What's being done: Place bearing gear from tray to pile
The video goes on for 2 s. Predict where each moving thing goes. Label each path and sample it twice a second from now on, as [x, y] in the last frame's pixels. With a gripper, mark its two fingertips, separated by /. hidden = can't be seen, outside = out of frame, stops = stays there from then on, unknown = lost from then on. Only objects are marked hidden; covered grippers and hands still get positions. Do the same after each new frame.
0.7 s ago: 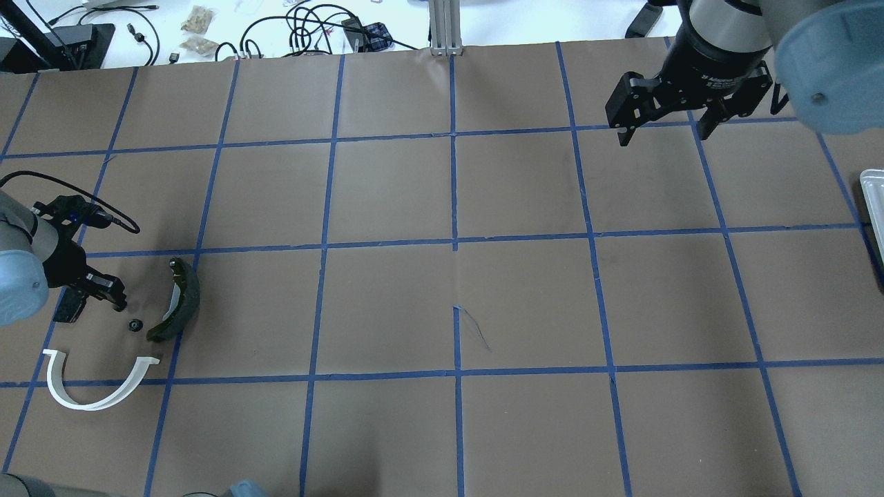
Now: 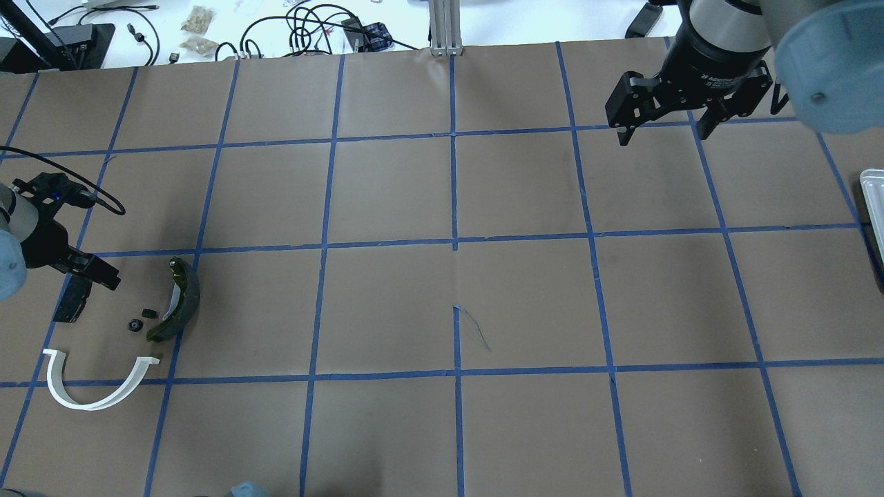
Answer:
robot's left gripper: [68, 269]/[113, 284] [79, 218]/[136, 225] [171, 167]/[241, 168] [229, 160]/[297, 152] [233, 160]/[301, 153]

